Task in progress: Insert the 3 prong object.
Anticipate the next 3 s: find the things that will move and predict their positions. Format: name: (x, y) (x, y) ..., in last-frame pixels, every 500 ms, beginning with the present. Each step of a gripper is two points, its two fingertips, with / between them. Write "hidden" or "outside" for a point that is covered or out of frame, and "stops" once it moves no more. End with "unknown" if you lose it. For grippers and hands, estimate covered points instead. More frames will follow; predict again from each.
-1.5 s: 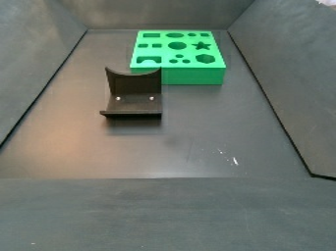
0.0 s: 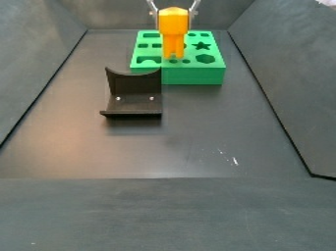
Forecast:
orange three-prong object: (173, 30) (176, 35) (179, 35) (179, 37) (179, 44) (179, 50) (180, 56)
robot gripper: (158, 28)/(190, 28) (160, 34)/(192, 34) (163, 35)/(195, 35) (163, 37)/(195, 37) (164, 43)/(195, 43) (164, 50)/(195, 50) (165, 54)/(195, 54)

